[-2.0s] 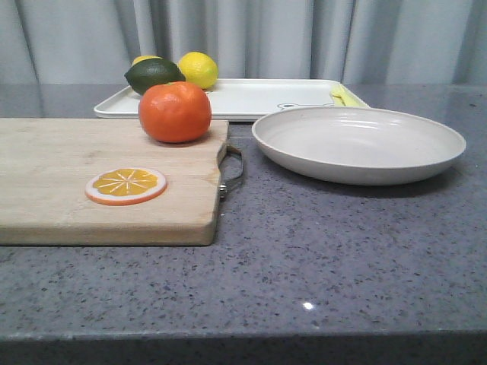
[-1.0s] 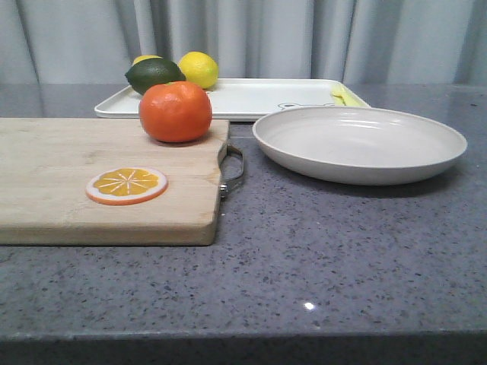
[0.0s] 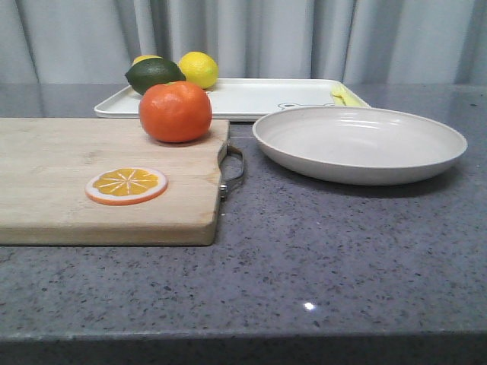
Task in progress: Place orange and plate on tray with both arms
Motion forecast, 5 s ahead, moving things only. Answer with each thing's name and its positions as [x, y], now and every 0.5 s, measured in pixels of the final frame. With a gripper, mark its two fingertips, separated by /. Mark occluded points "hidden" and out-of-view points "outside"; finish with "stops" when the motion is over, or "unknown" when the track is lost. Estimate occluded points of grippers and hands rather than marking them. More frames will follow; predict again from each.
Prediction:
whole orange: [175, 112] [175, 112] [175, 112] [175, 112] [174, 112] [173, 112] [170, 108] [200, 81] [291, 32] [322, 99] [336, 126]
robot's left gripper: outside outside outside [106, 27]/[153, 30] [157, 67]/[204, 75] [162, 109]/[208, 117] [168, 119]/[205, 125] [190, 91]/[226, 94] [303, 33]/[349, 35] [337, 119]/[380, 128] [334, 133]/[388, 145]

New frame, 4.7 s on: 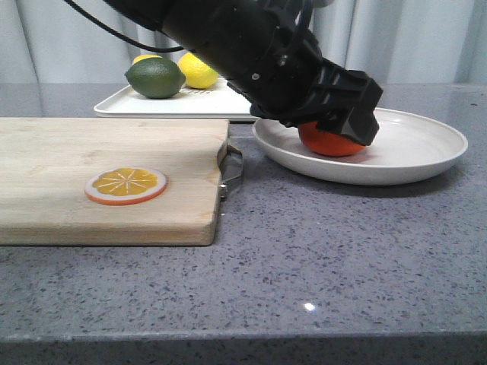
robot's left gripper: [338, 133]/[380, 142] [336, 138]/[396, 150] [323, 4]/outside outside outside outside stops
robot's right gripper: outside outside outside outside outside outside [462, 41]/outside [420, 113]/[478, 129] [413, 143]/[470, 157] [424, 149]/[456, 156] [431, 148]/[437, 150]

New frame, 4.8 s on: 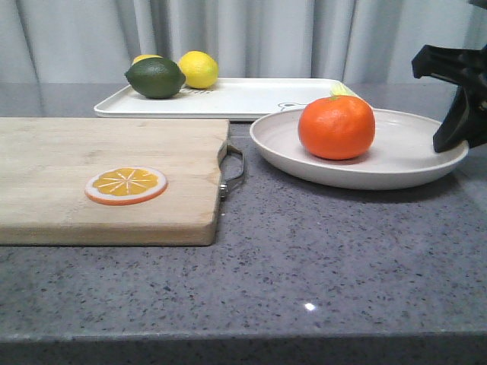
whole orange: [336, 128] [337, 123] [305, 2] [278, 34] [255, 66] [253, 81] stops
round white plate: [359, 148] [364, 140] [326, 15] [294, 46] [267, 76] [264, 91] stops
robot's right gripper: [431, 149]/[439, 151] [437, 124]/[441, 126] [401, 6]/[405, 8] [340, 33]/[343, 34] [319, 76]/[322, 78] [316, 93]/[319, 94] [312, 89]/[323, 95] [311, 16]/[337, 26] outside outside outside

